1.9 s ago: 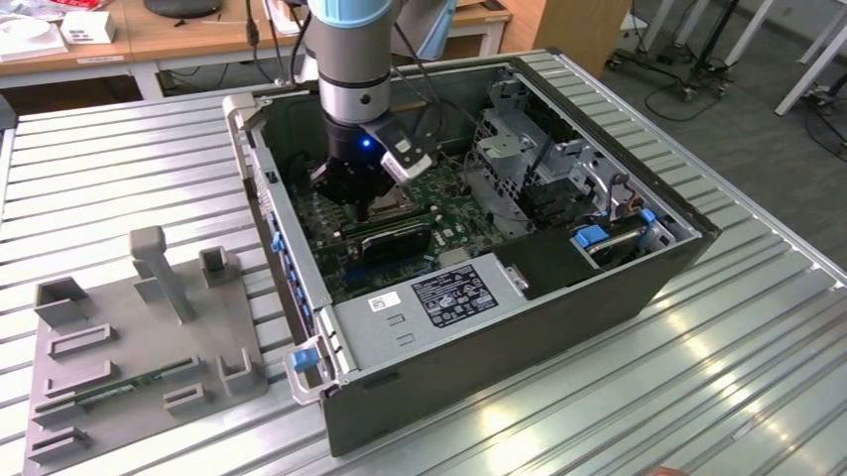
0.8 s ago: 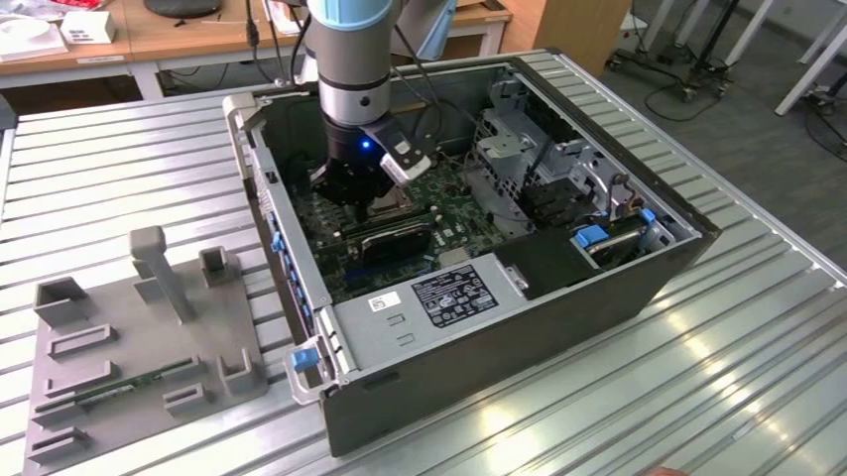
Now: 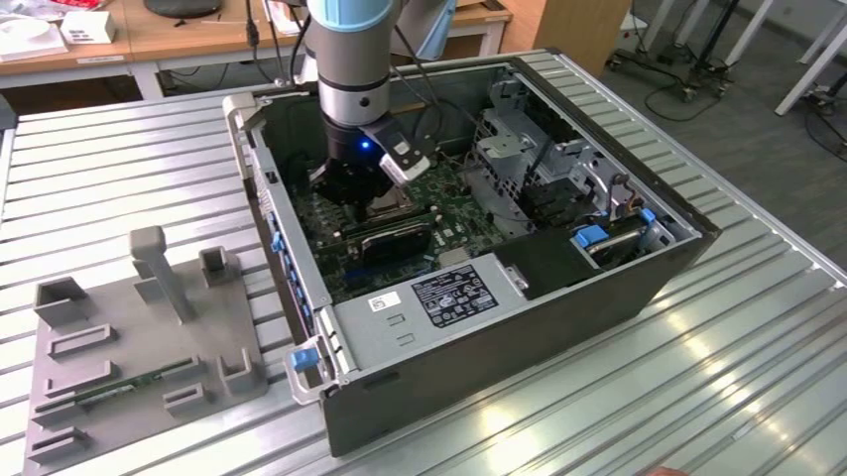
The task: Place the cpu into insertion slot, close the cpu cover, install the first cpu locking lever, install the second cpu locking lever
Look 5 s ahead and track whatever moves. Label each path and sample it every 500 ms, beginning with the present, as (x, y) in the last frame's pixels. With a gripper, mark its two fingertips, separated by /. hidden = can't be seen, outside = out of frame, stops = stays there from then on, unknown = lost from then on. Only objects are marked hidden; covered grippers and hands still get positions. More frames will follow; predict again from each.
gripper: (362, 219)/(362, 219) (362, 219)/(361, 219) (361, 219)/(361, 219) (362, 215)/(361, 215) (361, 206)/(361, 206) (361, 196)/(361, 196) (361, 193)/(361, 193) (365, 192)/(365, 192) (370, 191)/(370, 191) stops

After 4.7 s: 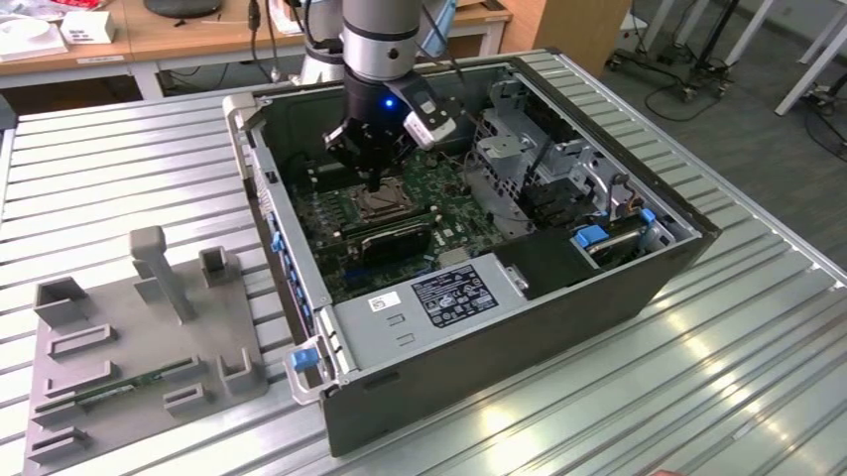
gripper: (375, 190)/(374, 190) (376, 193)/(376, 193) (377, 194)/(376, 194) (379, 195)/(379, 195) (379, 198)/(379, 198) (379, 202)/(378, 203) (376, 207)/(376, 208) (372, 213)/(372, 213) (369, 218)/(369, 218) stops

